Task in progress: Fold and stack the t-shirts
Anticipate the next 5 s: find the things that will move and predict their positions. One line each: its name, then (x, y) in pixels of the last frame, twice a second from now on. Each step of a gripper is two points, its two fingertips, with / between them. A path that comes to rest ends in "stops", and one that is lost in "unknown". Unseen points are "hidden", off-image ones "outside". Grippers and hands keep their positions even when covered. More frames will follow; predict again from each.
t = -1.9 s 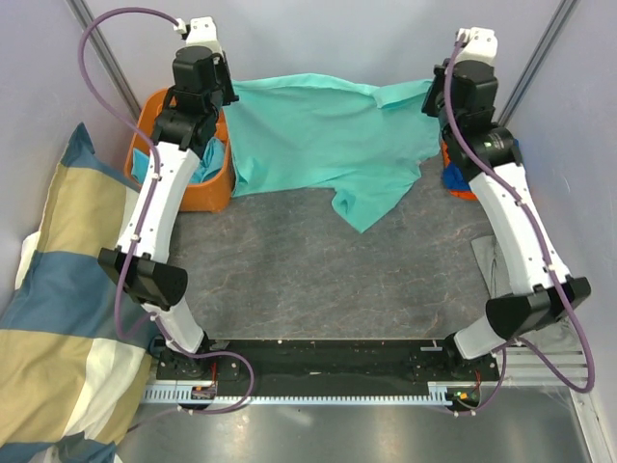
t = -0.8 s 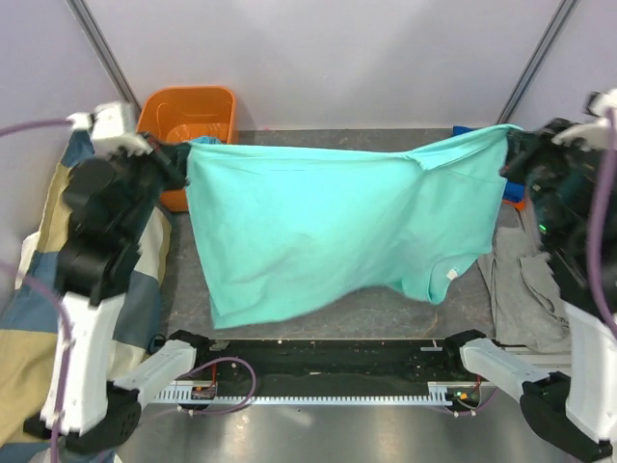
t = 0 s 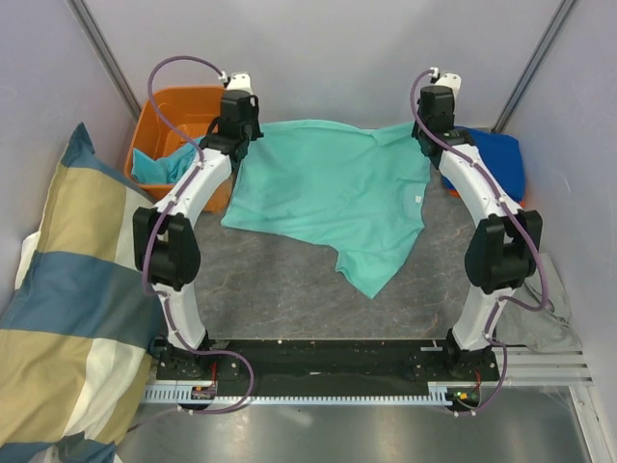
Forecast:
mint green t-shirt: (335, 191) (337, 190) (350, 184) (369, 177) (352, 228) (345, 249) (344, 244) stops
robot's left gripper: (251, 124)/(251, 124) (250, 129)/(250, 129) (217, 111)/(217, 111) (178, 162)/(178, 162) (241, 132)/(241, 132) (265, 175)/(265, 175) (264, 155)/(264, 155) (242, 157)/(270, 155) (284, 213)/(315, 216) (273, 230)/(304, 232) (270, 237)/(301, 239)
robot's right gripper: (427, 126)/(427, 126) (426, 127)/(426, 127) (460, 99)/(460, 99) (554, 85)/(554, 85) (466, 95)/(466, 95) (408, 176)/(408, 176) (411, 153)/(415, 154) (402, 147)/(429, 154) (378, 165)/(401, 175) (370, 172)/(390, 183) (367, 162)/(387, 173)

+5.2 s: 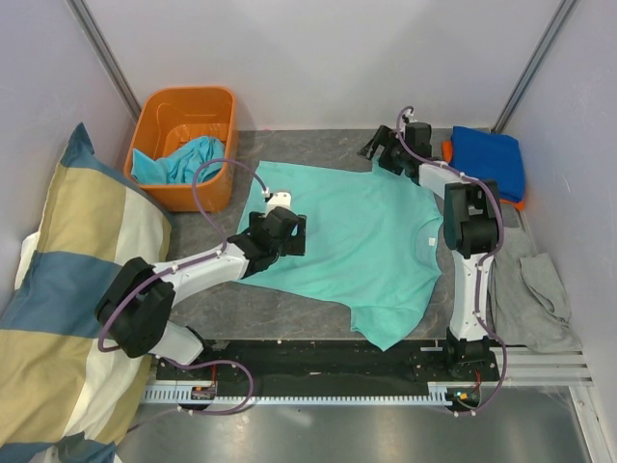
mint green t-shirt: (343, 241) (343, 241) (346, 238) (350, 234) (356, 220) (358, 211) stops
robot's left gripper: (268, 238)/(299, 240) (264, 241)/(295, 243) (264, 240)/(296, 241) (261, 239)/(293, 241) (254, 242)/(287, 243) (250, 242)/(283, 243) (246, 240)/(279, 239) (252, 242)/(285, 241) (258, 242)/(290, 241) (261, 246)/(292, 247) (262, 247)/(293, 247)
robot's right gripper: (360, 154)/(379, 164) (364, 157)/(386, 164) (388, 178)/(415, 183) (388, 184)/(415, 188) (386, 166)/(413, 169) (390, 157)/(416, 160) (385, 126)/(412, 130) (407, 174)/(439, 184) (415, 251)/(445, 268) (412, 280)/(437, 301) (403, 291)/(428, 311)

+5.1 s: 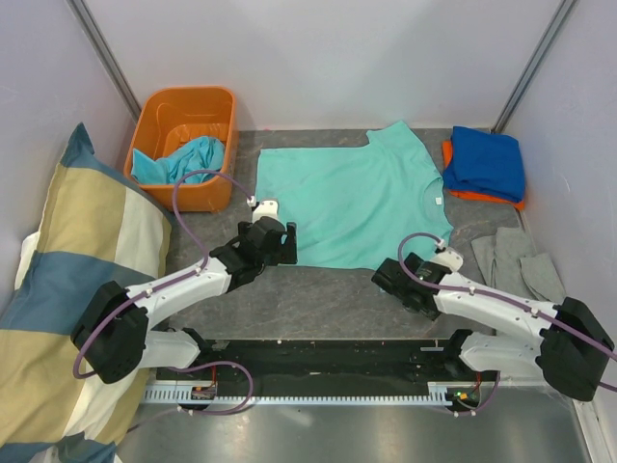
mint green t-shirt: (358, 208) (358, 208) (358, 208) (358, 208) (356, 208) (350, 205) (346, 204) stops
robot's left gripper: (261, 247)/(293, 247) (275, 211)/(307, 211) (298, 173)/(327, 174) (302, 177)/(329, 178) (296, 175)/(322, 173) (289, 170)/(314, 166) (284, 168)/(309, 163) (295, 177)/(322, 177) (269, 244)/(297, 243) (271, 237)/(300, 237) (272, 239)/(300, 239)
robot's right gripper: (402, 284)/(428, 304) (362, 193)/(393, 205) (381, 179)/(411, 185) (387, 174)/(418, 180) (392, 182)/(423, 188) (394, 183)/(425, 190) (394, 182)/(426, 188) (395, 228)/(427, 238) (381, 266)/(413, 276) (382, 291)/(413, 304) (395, 299)/(417, 312)

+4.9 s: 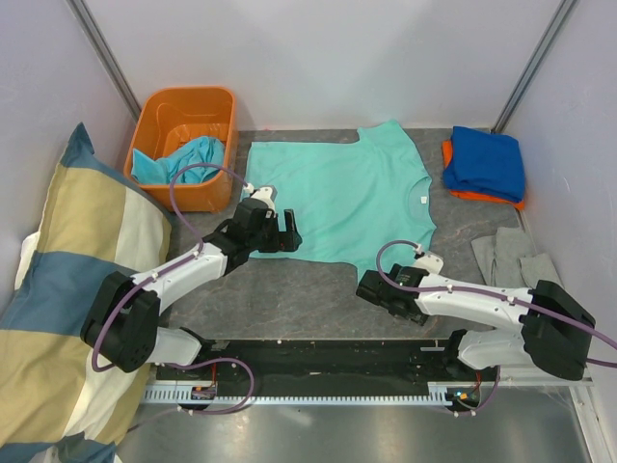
mint green t-shirt: (343, 204) (343, 204) (343, 204) (343, 204) (343, 204) (343, 204) (343, 204) (343, 204) (343, 204) (347, 212) (347, 219)
robot's left gripper: (272, 239)/(300, 239) (272, 239)/(300, 239) (272, 239)/(300, 239) (270, 242)/(298, 241) (248, 245)/(277, 239) (233, 255)/(253, 247) (226, 259)/(242, 252) (227, 256)/(239, 250) (235, 249)/(235, 249) (242, 265)/(242, 265) (238, 272)/(238, 272)
robot's right gripper: (392, 298)/(417, 311) (397, 303)/(417, 314) (396, 304)/(407, 310) (399, 305)/(400, 306) (400, 305)/(400, 305) (400, 304)/(400, 304) (398, 303)/(398, 303) (397, 302)/(397, 302) (399, 299)/(399, 299) (416, 300)/(416, 300) (421, 297)/(421, 297)

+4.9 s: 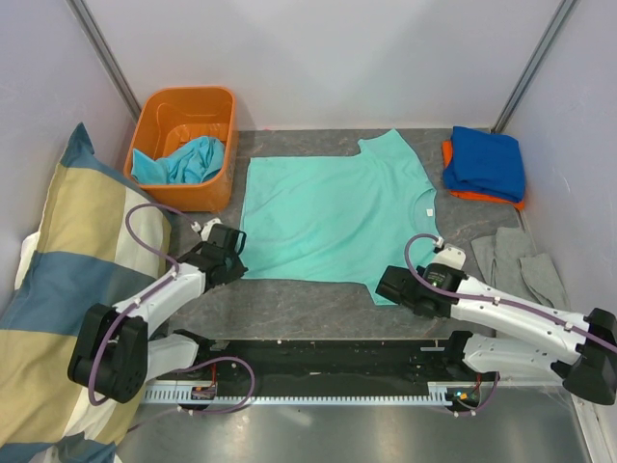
mint green t-shirt: (347, 219) (346, 219) (344, 210) (342, 205) (343, 203) (343, 202) (342, 199) stops
robot's left gripper: (239, 272)/(239, 272) (237, 269)/(237, 269) (238, 242)/(238, 242) (238, 240)/(238, 240) (243, 224)/(243, 224) (241, 224)/(241, 224) (240, 216)/(240, 216) (241, 212)/(241, 212) (241, 210)/(241, 210) (225, 208)/(251, 193) (240, 230)/(268, 218)
robot's right gripper: (422, 301)/(422, 301) (420, 281)/(420, 281) (430, 248)/(430, 248) (424, 225)/(424, 225) (419, 212)/(419, 212) (420, 198)/(420, 198) (415, 192)/(415, 192) (416, 186)/(416, 186) (415, 185)/(415, 185) (413, 176)/(441, 186) (396, 200)/(426, 208)

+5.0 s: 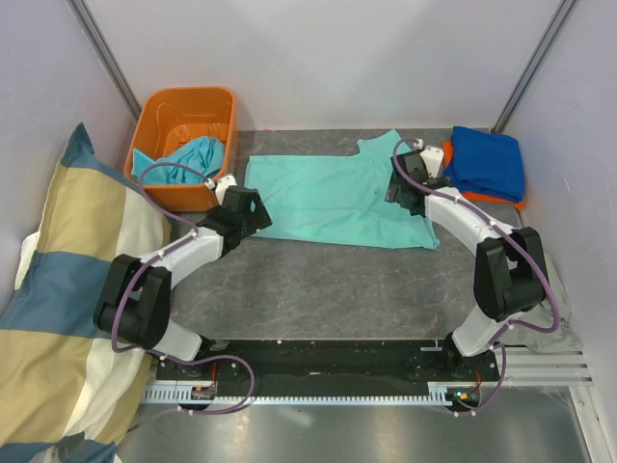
mint green t-shirt: (341, 197) (341, 197) (340, 209) (340, 234) (340, 257) (340, 264) stops
robot's left gripper: (237, 229)/(265, 217) (271, 215)/(300, 210) (268, 236)/(297, 233) (269, 265)/(300, 265) (264, 292)/(295, 293) (266, 290)/(300, 292) (253, 246)/(287, 243) (246, 248)/(280, 245) (247, 256)/(280, 254) stops
robot's right gripper: (399, 197)/(429, 206) (379, 215)/(409, 218) (374, 236)/(404, 238) (367, 268)/(398, 270) (388, 292)/(421, 296) (385, 253)/(420, 260) (382, 187)/(414, 193) (379, 177)/(403, 176) (383, 186)/(402, 184) (379, 184)/(398, 183) (378, 183)/(396, 181)

